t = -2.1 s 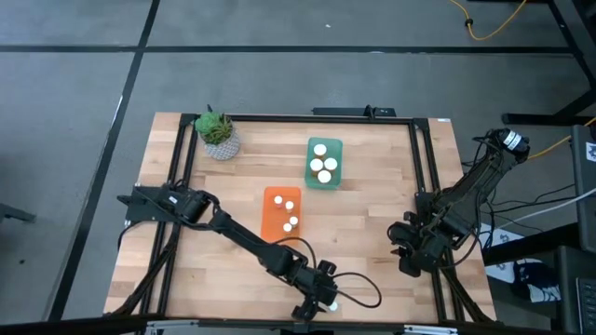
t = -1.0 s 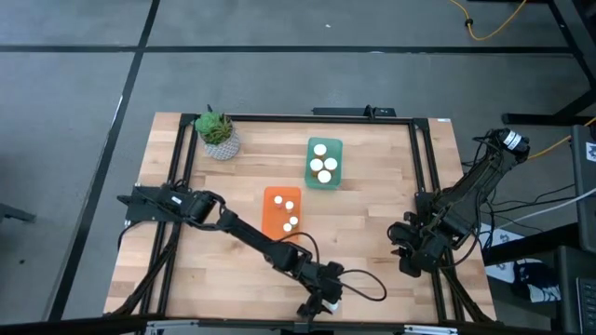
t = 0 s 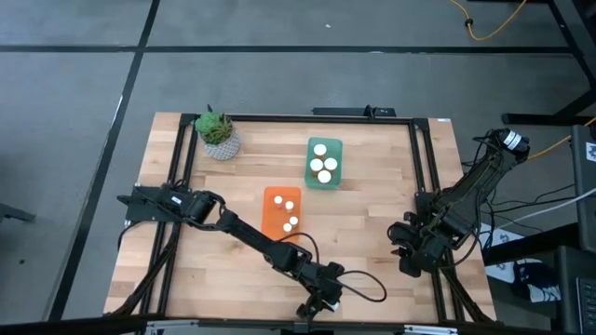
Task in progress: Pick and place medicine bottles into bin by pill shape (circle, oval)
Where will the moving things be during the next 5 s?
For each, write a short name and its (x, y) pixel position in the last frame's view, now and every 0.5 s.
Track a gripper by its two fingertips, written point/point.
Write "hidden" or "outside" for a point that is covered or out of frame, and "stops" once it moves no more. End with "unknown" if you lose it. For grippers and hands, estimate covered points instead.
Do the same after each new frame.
small white-capped medicine bottle: (332, 306) hidden hidden hidden hidden (275, 216) (274, 215) (273, 216) (275, 217) stops
robot's left gripper: (337, 304)/(333, 310) (335, 295)/(331, 302) (301, 246)/(299, 254) (272, 198)/(272, 206) (277, 189)/(279, 196) (277, 213)/(278, 220) (276, 211)/(277, 218) (276, 212)/(277, 219) (280, 215)/(281, 221) (280, 215)/(281, 223) (286, 213)/(288, 224)

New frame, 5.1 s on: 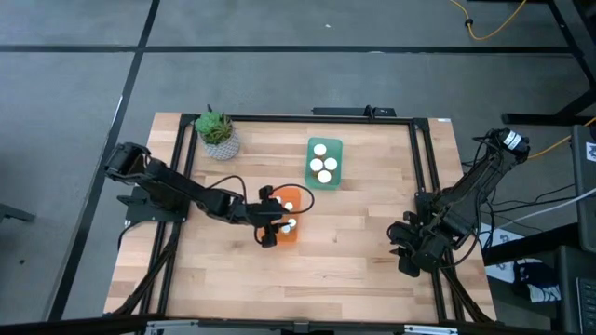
robot's left gripper: (288, 213)/(289, 224) (259, 214)/(262, 225) (243, 221)/(247, 231) (255, 223)/(259, 232) (248, 222)/(251, 232) (259, 221)/(262, 232) (258, 226)/(258, 238) (230, 189)/(227, 202) (225, 185)/(221, 197) (236, 188)/(234, 200) (240, 195)/(238, 206)
robot's right gripper: (391, 252)/(392, 244) (391, 252)/(392, 244) (391, 252)/(391, 244) (391, 253)/(391, 244) (391, 253)/(391, 245) (394, 256)/(394, 248) (390, 262)/(387, 253) (408, 218)/(403, 208) (413, 208)/(408, 199) (415, 202)/(411, 193) (414, 202)/(410, 193)

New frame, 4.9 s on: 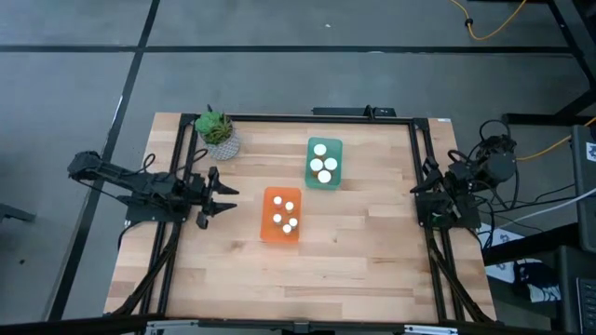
robot's right gripper: (415, 202)/(410, 193) (403, 199)/(400, 190) (394, 208)/(391, 198) (388, 213)/(385, 203) (381, 211)/(379, 202) stops

